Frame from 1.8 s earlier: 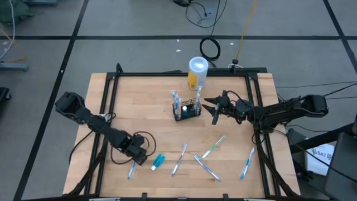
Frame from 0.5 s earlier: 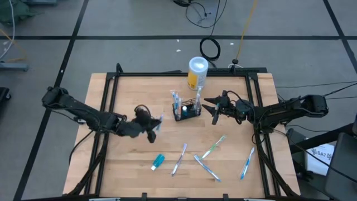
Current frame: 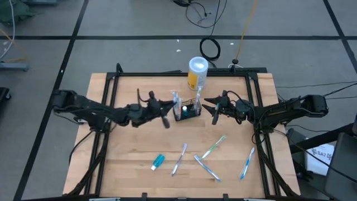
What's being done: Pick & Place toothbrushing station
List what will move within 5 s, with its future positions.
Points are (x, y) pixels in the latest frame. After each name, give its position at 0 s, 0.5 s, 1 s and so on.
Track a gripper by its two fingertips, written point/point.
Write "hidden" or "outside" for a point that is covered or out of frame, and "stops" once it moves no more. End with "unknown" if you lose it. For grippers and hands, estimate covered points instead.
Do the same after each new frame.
robot's left gripper: (176, 101)/(176, 101) (181, 102)/(181, 102) (179, 105)/(180, 105) (178, 106)/(179, 107) (178, 107)/(180, 109) (172, 105)/(177, 111) (165, 137)/(167, 144) (157, 152)/(159, 160) (159, 165)/(161, 174) (155, 164)/(158, 172) (152, 164)/(156, 171)

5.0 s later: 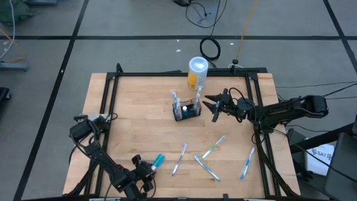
teal toothpaste tube: (158, 162) (161, 162) (163, 155) (172, 140) (181, 123) (187, 111) (190, 111) (193, 112) (197, 113) stops
robot's left gripper: (152, 164)/(156, 171) (154, 164)/(156, 168) (157, 158)/(158, 161) (165, 141)/(166, 145) (173, 122)/(173, 126) (177, 107)/(176, 111) (181, 107)/(180, 111) (186, 108)/(185, 111) stops
robot's right gripper: (203, 100)/(205, 96) (203, 100)/(205, 96) (202, 104)/(203, 100) (202, 126)/(200, 120) (198, 122)/(198, 116) (199, 113)/(199, 108) stops

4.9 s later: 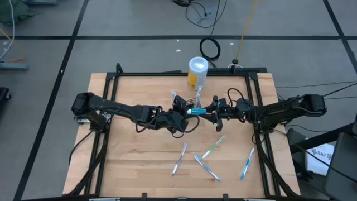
teal toothpaste tube: (197, 111) (197, 111) (198, 111) (199, 111) (201, 111) (190, 109) (187, 110) (185, 109) stops
robot's left gripper: (189, 108)/(187, 111) (189, 107)/(187, 112) (186, 104)/(185, 111) (174, 101)/(175, 110) (177, 109)/(178, 118) (179, 108)/(179, 117) (179, 108)/(179, 118) (180, 103)/(180, 113) stops
robot's right gripper: (199, 113)/(199, 110) (199, 113)/(199, 110) (199, 113)/(199, 110) (200, 112)/(199, 109) (203, 112)/(202, 109) (192, 111)/(191, 107) (190, 113)/(189, 109) (190, 112)/(189, 108) (186, 111)/(185, 107) stops

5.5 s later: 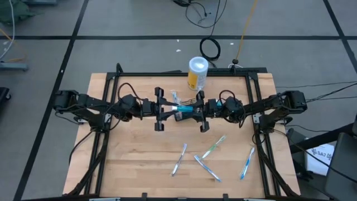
teal toothpaste tube: (183, 109) (183, 109) (184, 110) (185, 109) (185, 102) (188, 96) (186, 94) (184, 90) (184, 90) (186, 86) (187, 88)
robot's left gripper: (178, 105)/(178, 111) (178, 106)/(179, 111) (181, 106)/(181, 110) (185, 105)/(185, 110) (190, 98)/(191, 102) (190, 91)/(191, 94) (187, 85)/(188, 89) (180, 76)/(180, 79) (185, 86)/(184, 89) (189, 85)/(189, 88) (189, 85)/(189, 88)
robot's right gripper: (185, 111)/(184, 107) (185, 111)/(184, 107) (185, 114)/(184, 108) (193, 118)/(193, 112) (199, 120)/(200, 115) stops

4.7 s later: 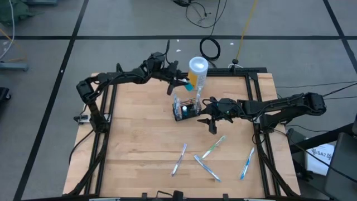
blue and white toothbrush: (177, 108) (177, 108) (177, 108) (177, 108) (177, 108) (177, 108) (177, 108) (177, 108) (177, 108) (176, 107) (173, 120)
teal toothpaste tube: (187, 85) (187, 90) (187, 97) (187, 102) (188, 106) (190, 110) stops
robot's left gripper: (189, 81)/(188, 84) (189, 87)/(189, 90) (188, 95)/(187, 98) (189, 98)/(188, 101) (189, 99)/(188, 103) (189, 96)/(188, 102) (188, 94)/(188, 100) (185, 82)/(185, 88) (180, 80)/(181, 87) (182, 77)/(184, 83) (181, 78)/(183, 84)

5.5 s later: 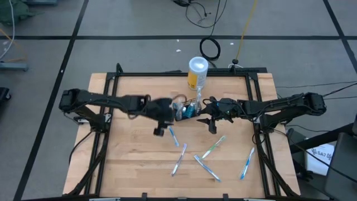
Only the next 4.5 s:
blue and white toothbrush: (172, 133) (172, 133) (172, 133) (172, 123) (172, 114) (172, 104) (173, 104) (174, 105) stops
robot's left gripper: (175, 117)/(174, 124) (178, 135)/(175, 141) (178, 139)/(175, 144) (174, 140)/(173, 142) (172, 128)/(172, 129) (174, 100)/(174, 100) (174, 94)/(174, 94) (176, 98)/(176, 98) (175, 99)/(175, 100) (172, 96)/(175, 101)

